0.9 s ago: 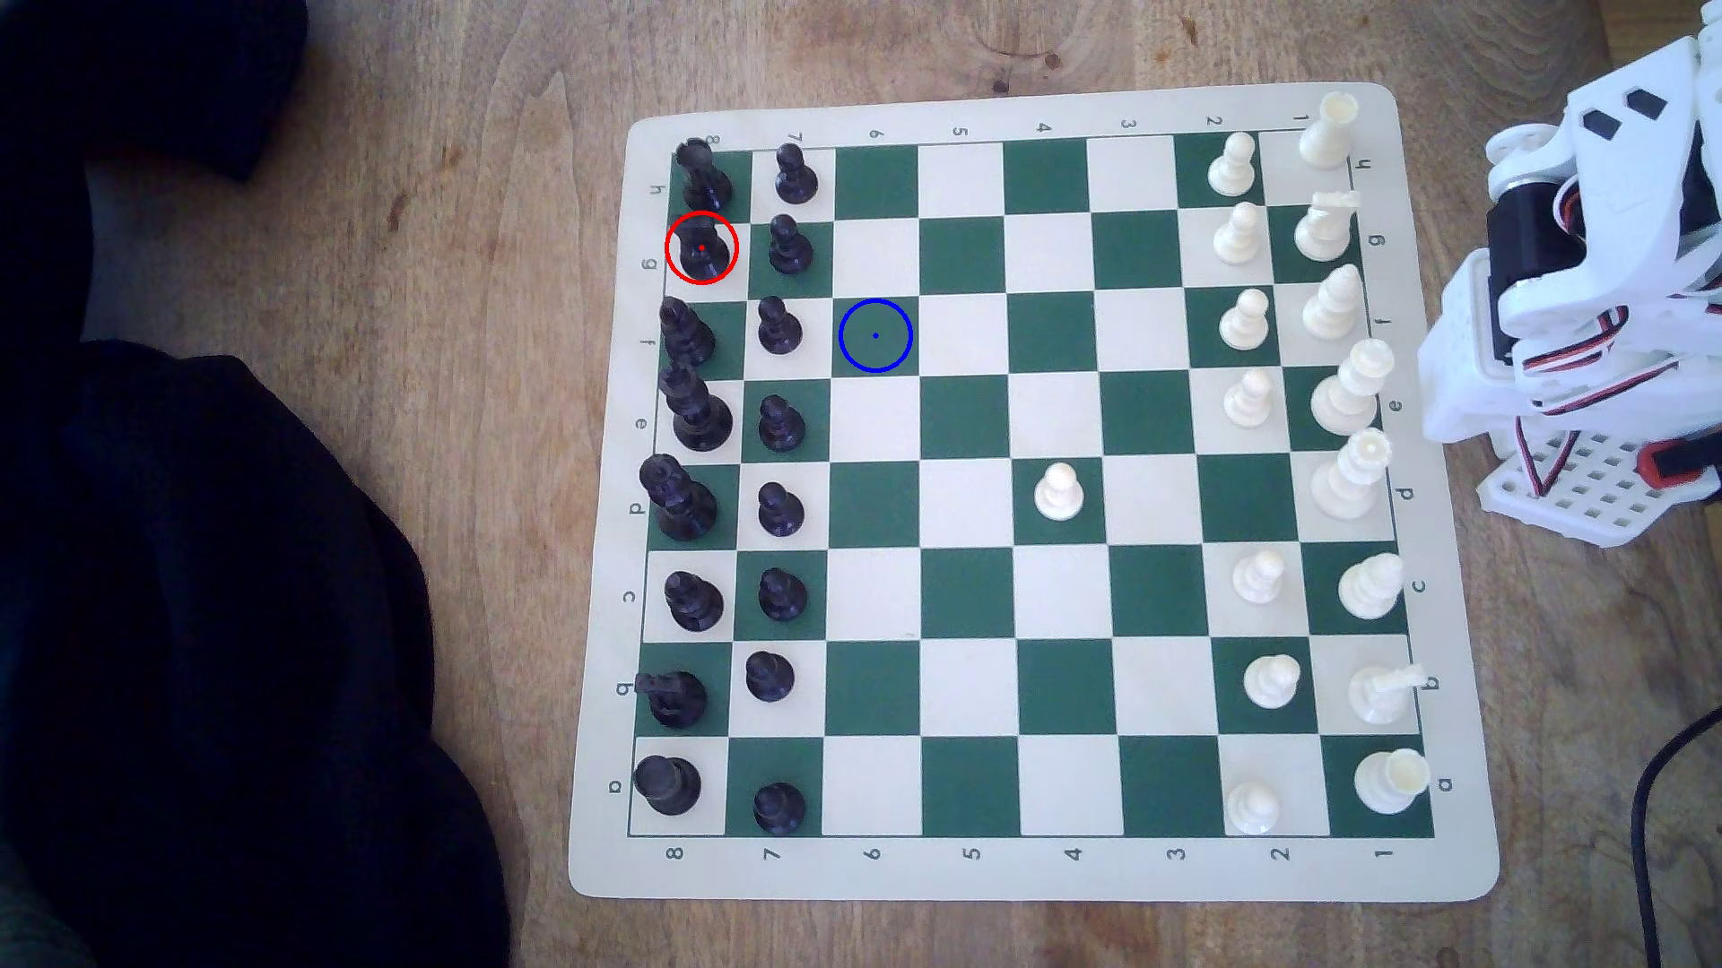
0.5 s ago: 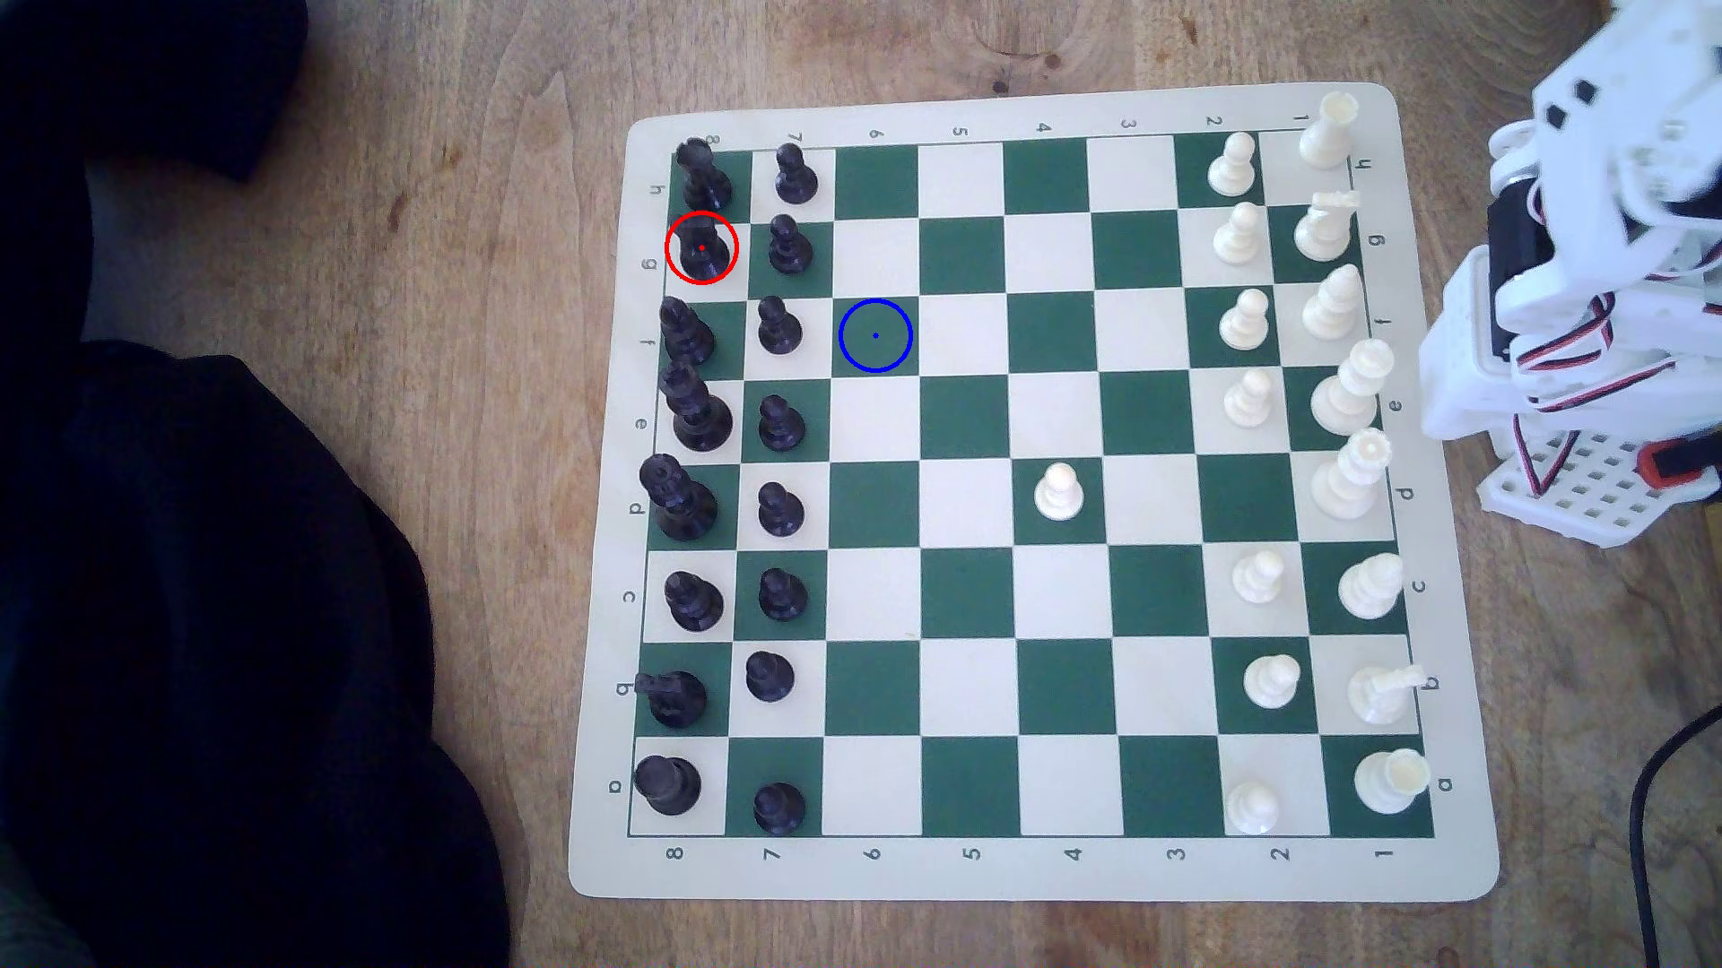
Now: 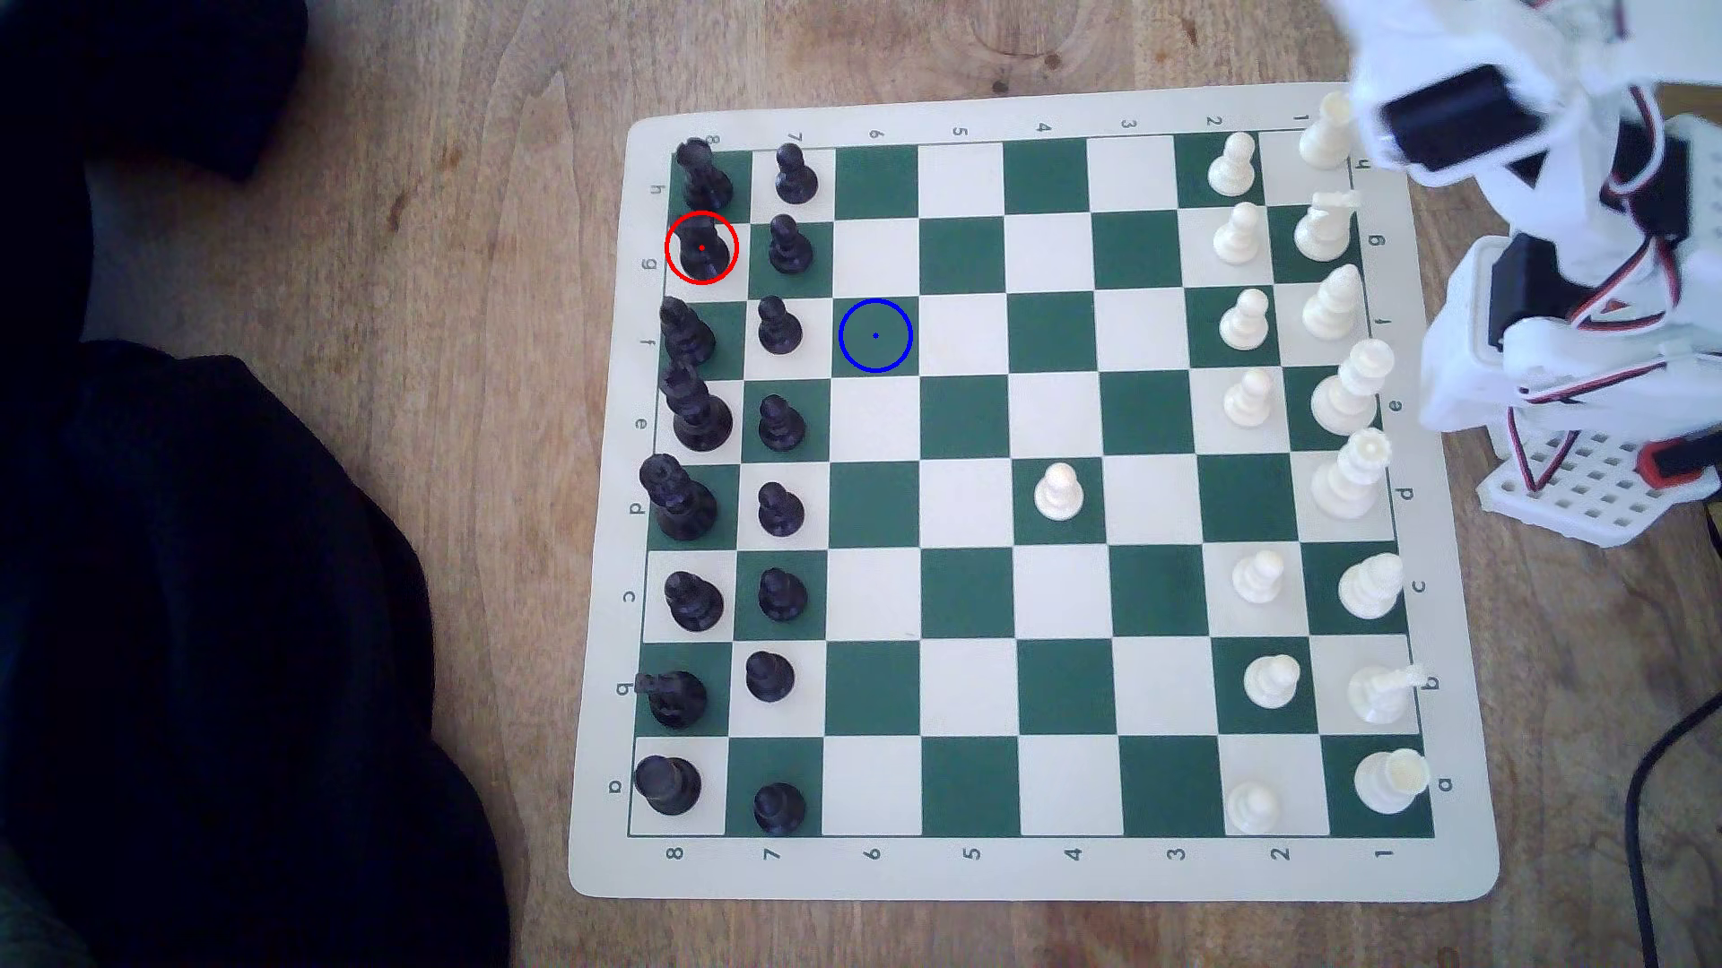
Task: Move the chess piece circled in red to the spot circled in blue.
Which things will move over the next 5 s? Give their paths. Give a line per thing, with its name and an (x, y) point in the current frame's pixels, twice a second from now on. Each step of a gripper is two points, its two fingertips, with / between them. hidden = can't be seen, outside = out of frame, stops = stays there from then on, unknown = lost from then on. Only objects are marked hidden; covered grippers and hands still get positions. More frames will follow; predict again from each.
black chess knight: (702, 250) (702, 250) (702, 250) (702, 250) (702, 250) (702, 250) (702, 250) (702, 250) (702, 250) (702, 244) (658, 171)
gripper: outside outside outside (727, 78)/(743, 26) (682, 166)/(692, 117) (664, 200)/(675, 154) (667, 235)/(677, 194) (682, 251)/(691, 215) (671, 260)/(678, 230) (683, 263)/(684, 257) (630, 192)/(631, 185)

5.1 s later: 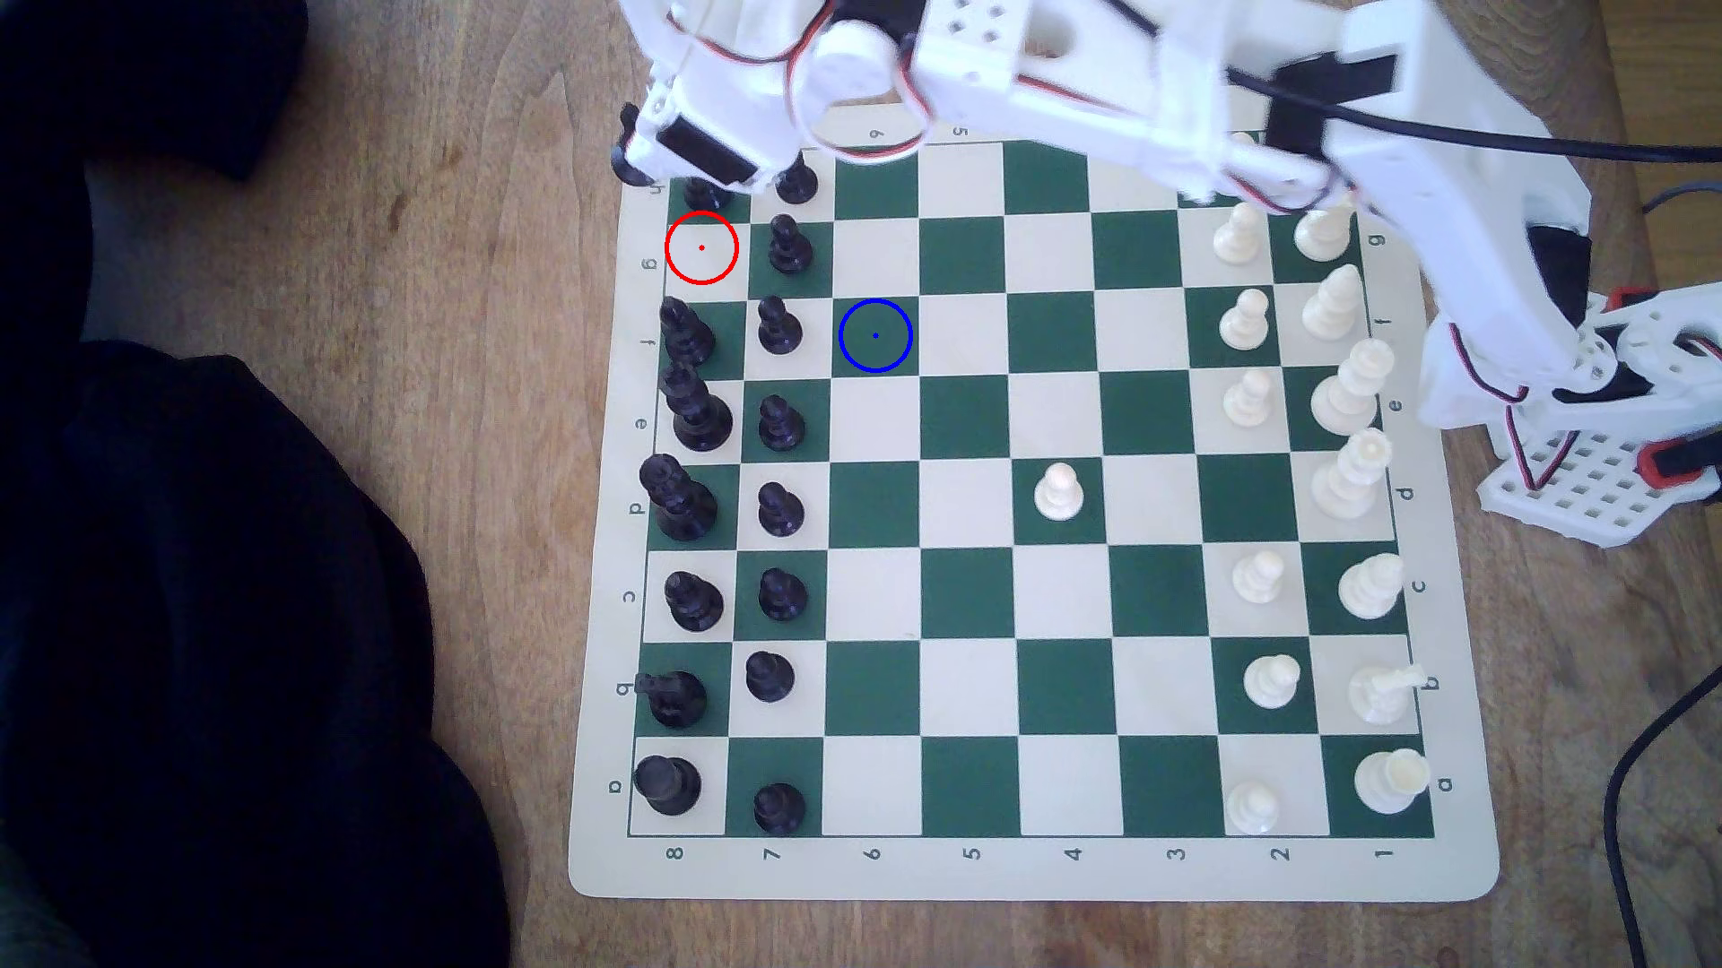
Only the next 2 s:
black chess knight: (643, 148) (783, 239) (856, 285) (868, 318) (874, 333)
gripper: (623, 176)/(625, 169) (756, 273)/(757, 266) (830, 313)/(831, 306) (841, 350)/(841, 343) (850, 358)/(851, 349)

